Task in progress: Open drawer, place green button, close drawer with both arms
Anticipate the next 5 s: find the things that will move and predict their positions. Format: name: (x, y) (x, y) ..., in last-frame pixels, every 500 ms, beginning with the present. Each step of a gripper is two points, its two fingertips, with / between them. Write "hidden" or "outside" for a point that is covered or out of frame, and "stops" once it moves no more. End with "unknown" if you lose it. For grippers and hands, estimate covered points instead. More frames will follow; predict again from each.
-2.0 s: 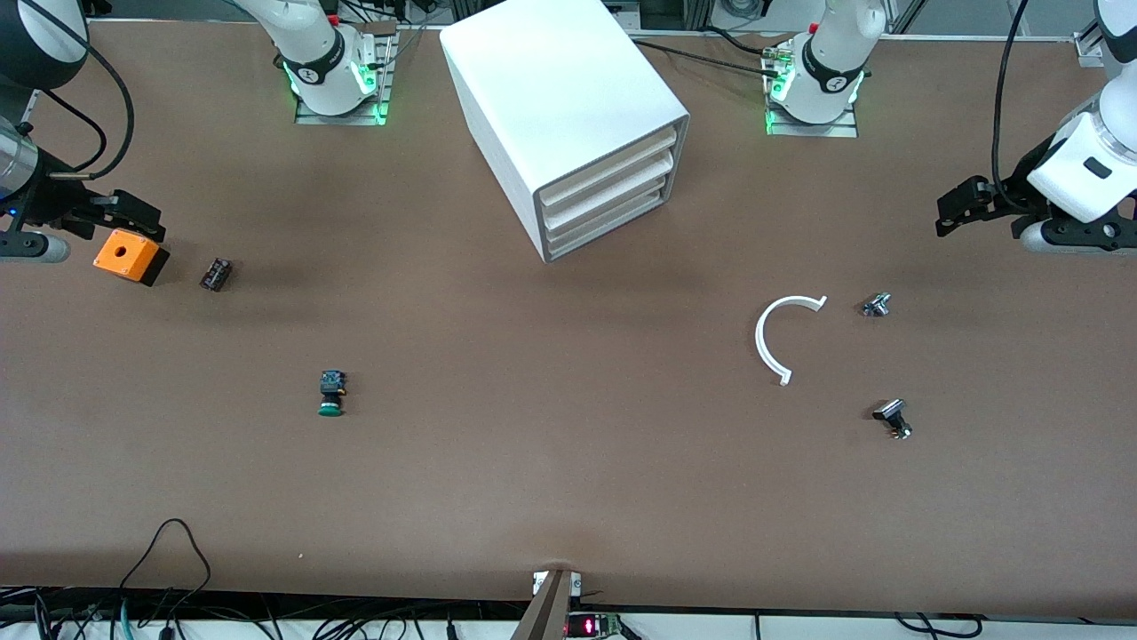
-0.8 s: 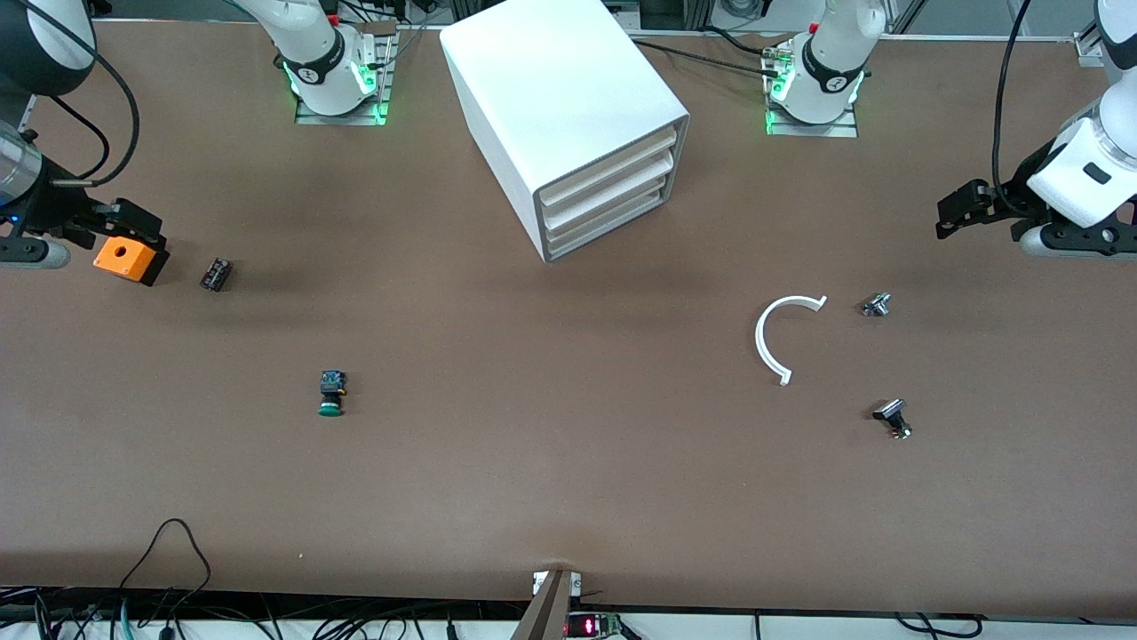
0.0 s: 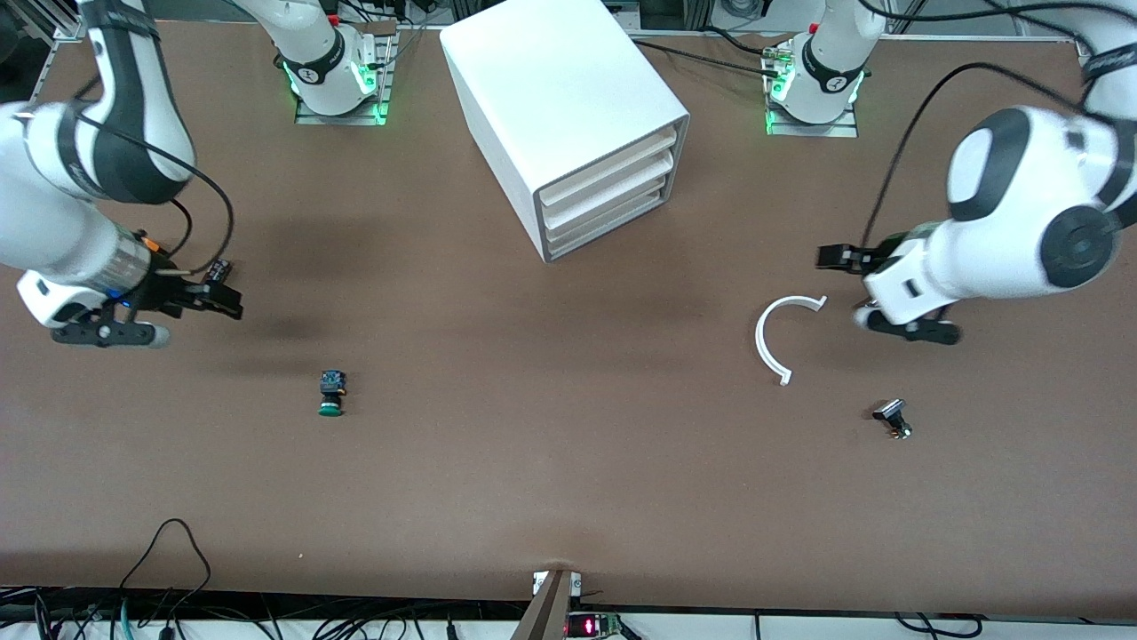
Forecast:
green push button: (330, 393) (330, 393) (330, 393) (330, 393) (330, 399) (320, 414) (329, 422) (406, 409) (516, 361) (600, 299) (631, 249)
white drawer: (585, 185) (585, 185) (585, 185) (585, 185) (585, 185) (595, 196) (629, 236) stops
robot's left gripper: (821, 262)/(876, 273) (691, 275)/(729, 279) (628, 252)/(655, 252) (593, 217)/(621, 220) (584, 207)/(600, 210) (600, 227)/(610, 230) (636, 274)/(646, 276) (672, 308)/(704, 321) (813, 307)/(859, 329) (939, 228)/(1008, 247) (942, 230)/(1017, 243)
robot's right gripper: (181, 313)/(236, 314) (256, 363)/(306, 364) (309, 378)/(355, 381) (311, 382)/(344, 384) (326, 387)/(346, 388) (311, 401)/(332, 402) (305, 413)/(329, 410) (383, 405)/(407, 394) (491, 372)/(508, 351) (585, 324)/(586, 302) (619, 271)/(614, 251)

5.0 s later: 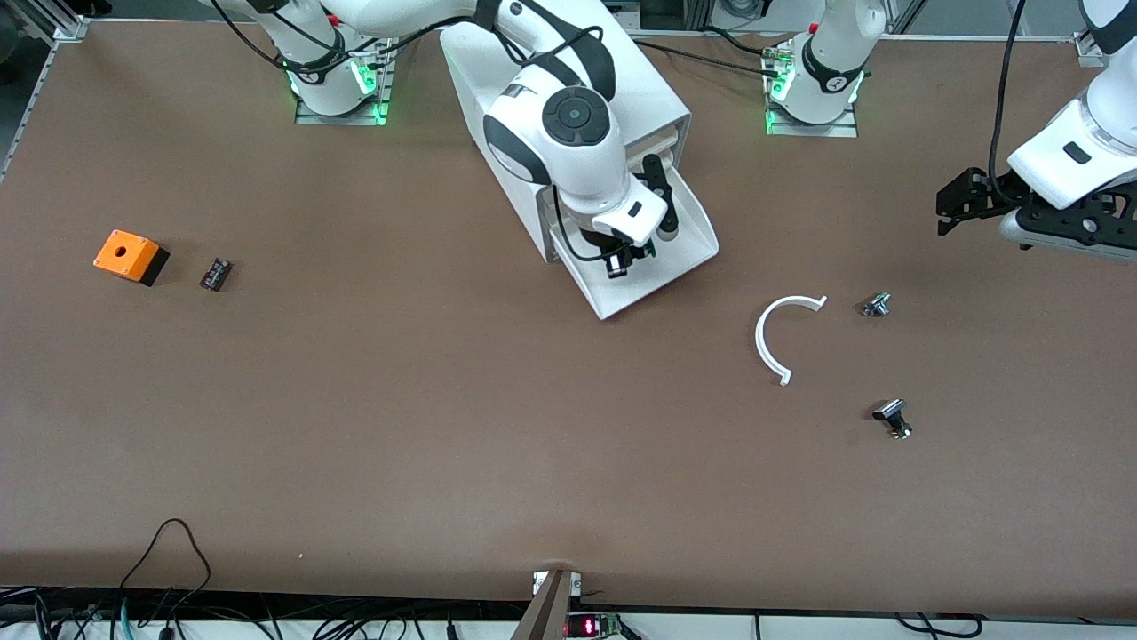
green push button: (631, 249) (636, 244) (638, 244) (638, 245) (638, 245) (638, 245) (637, 245) (628, 233) (606, 204) hidden hidden
white drawer: (633, 244) (633, 244) (633, 244) (633, 244) (633, 244) (633, 244) (632, 243) (620, 229) (595, 197) (587, 188) (585, 185)
robot's left gripper: (941, 230)/(1016, 243) (943, 236)/(1018, 246) (935, 249)/(1007, 260) (933, 252)/(1005, 263) (868, 289)/(934, 301) (730, 344)/(783, 345) (672, 326)/(716, 319) (636, 285)/(677, 272) (605, 242)/(643, 223) (606, 241)/(642, 220) (726, 337)/(770, 322)
robot's right gripper: (618, 273)/(613, 252) (623, 260)/(617, 242) (628, 258)/(623, 239) (633, 269)/(625, 226) (596, 302)/(608, 255) (458, 375)/(513, 338) (308, 352)/(375, 361) (157, 303)/(216, 330) (90, 275)/(157, 287) (64, 272)/(133, 276) (72, 247)/(138, 250)

